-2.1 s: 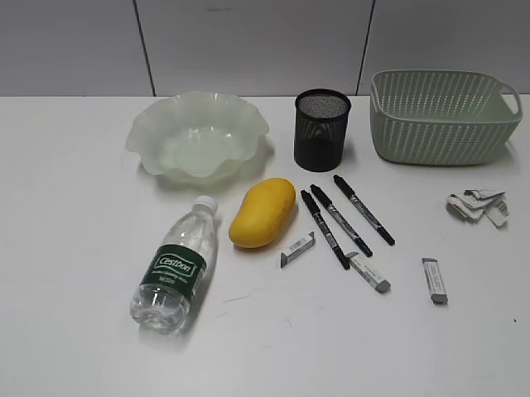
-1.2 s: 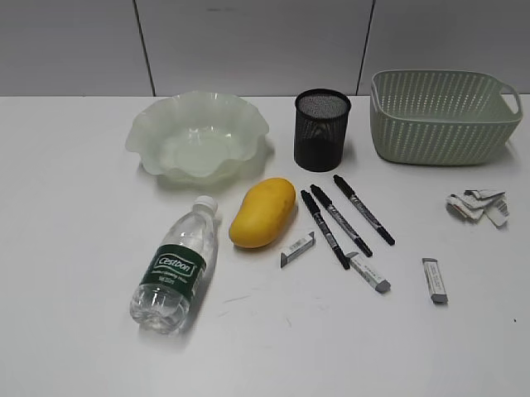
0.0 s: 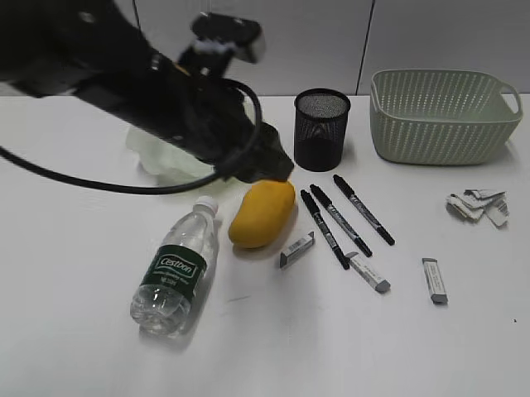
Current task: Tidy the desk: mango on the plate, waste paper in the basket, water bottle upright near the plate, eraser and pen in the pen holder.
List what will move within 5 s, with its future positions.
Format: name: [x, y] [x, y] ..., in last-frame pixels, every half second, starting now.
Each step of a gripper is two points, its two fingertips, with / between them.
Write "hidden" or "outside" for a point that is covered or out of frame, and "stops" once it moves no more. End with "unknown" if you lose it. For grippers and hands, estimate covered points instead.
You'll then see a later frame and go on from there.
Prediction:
yellow mango: [263, 213] [262, 212] [261, 211] [260, 211] [241, 185] [221, 158] [204, 134] [207, 132] [216, 134] stops
robot's left gripper: [256, 157]/[281, 170] [259, 171]/[287, 191] [249, 188]/[288, 210] [249, 200]/[284, 220] [201, 78]/[238, 88] [201, 125]/[235, 136] [186, 116]/[222, 128] [183, 67]/[224, 82] [143, 31]/[181, 44] outside outside

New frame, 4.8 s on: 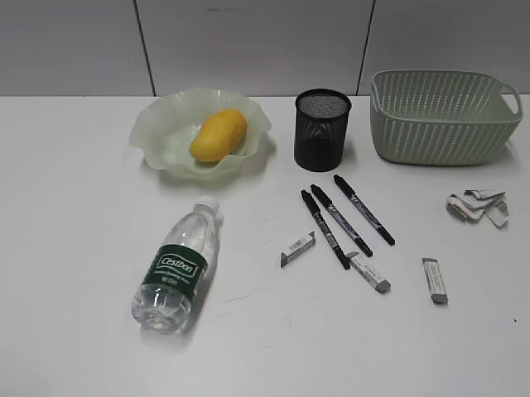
crumpled waste paper: [478, 207] [478, 207] [478, 207] [486, 216] [494, 225] [500, 231] [497, 230] [487, 200] [483, 93] [462, 78] [455, 118]
robot's right gripper: outside outside [523, 205]/outside [481, 178]/[525, 175] [493, 195]/[496, 195] [489, 195]/[525, 188] [502, 226]/outside [505, 225]/[508, 224] [500, 89]/[504, 88] [463, 72]/[486, 71] [485, 96]/[510, 92]

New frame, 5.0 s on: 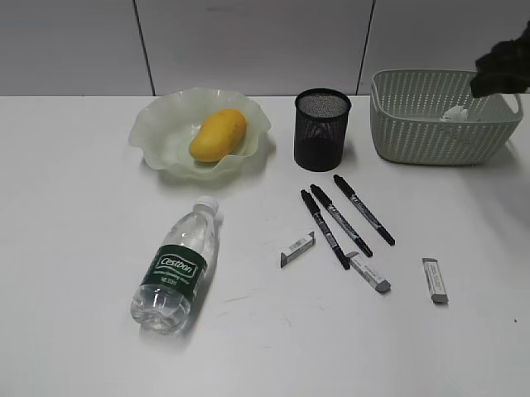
water bottle with green label: [177, 265] [177, 265] [177, 265] [177, 265] [177, 265] [175, 265] [157, 243] [156, 173] [172, 184] [176, 203] [174, 213]
robot's left gripper: outside outside outside outside [118, 192]/[155, 205] [177, 219]/[217, 231] [173, 217]/[203, 224] [141, 117]/[174, 127] [168, 160]/[197, 170] [170, 165]/[198, 175] [168, 175]/[197, 188]
robot's right gripper: [477, 89]/[502, 85] outside outside stops

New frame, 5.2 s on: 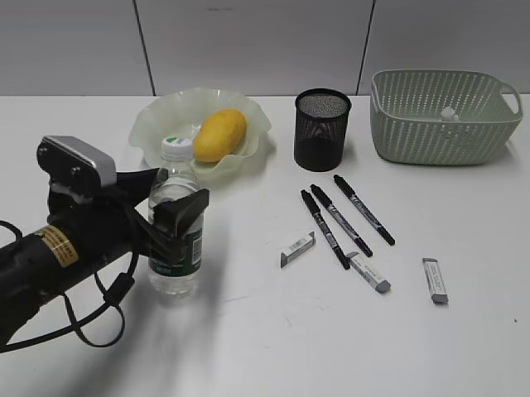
water bottle with green label: [176, 219] [161, 237] stops
black marker pen: [364, 210] [364, 210] [364, 210] [364, 210] [364, 210] [364, 210] [364, 210] [364, 210] [364, 210] [381, 154] [344, 97]
robot's left gripper: [170, 180]/[204, 198] [162, 195]/[198, 216] [123, 109]/[167, 131] outside outside stops
robot's right gripper: outside outside outside outside outside outside outside [373, 188]/[398, 181] [346, 200]/[367, 192] [367, 153]/[373, 151] [334, 15]/[340, 13]

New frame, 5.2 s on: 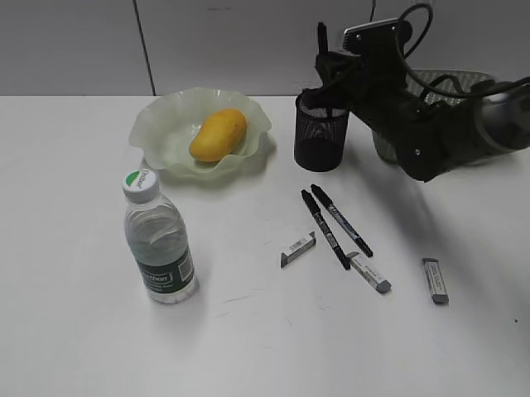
black marker pen: [325, 70] [317, 124] [322, 132] [322, 132] [322, 132] hidden hidden hidden hidden [322, 132] [322, 132]
black marker pen: [325, 229] [325, 229] [325, 229] [325, 229] [325, 229] [325, 229] [325, 229] [339, 195] [371, 116] [404, 38] [345, 55]
grey and white eraser: [297, 249] [297, 249] [297, 249] [297, 249] [297, 249] [297, 249] [297, 249] [295, 250] [289, 251] [283, 252] [283, 252]
robot's left gripper: outside outside outside outside [303, 62]/[328, 74] [303, 167]/[335, 172] [296, 200]/[323, 203] [300, 206]/[318, 208] [330, 178]/[335, 178] outside [351, 35]/[356, 37]
robot's right gripper: [318, 66]/[328, 63] [338, 47]/[374, 37] outside outside stops

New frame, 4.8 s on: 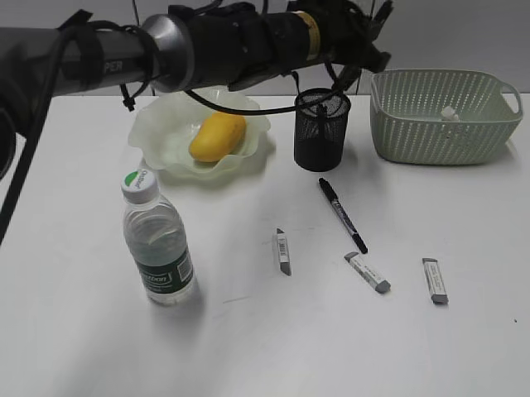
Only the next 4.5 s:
black marker pen: [362, 46] [332, 80] [320, 114] [316, 130] stops
robot's left gripper: [370, 27]/[375, 30] [346, 55]/[352, 59] [332, 21]/[354, 27] outside outside outside stops
robot's right gripper: outside outside outside outside outside outside outside outside [396, 144]/[416, 137] [318, 199]/[342, 190]

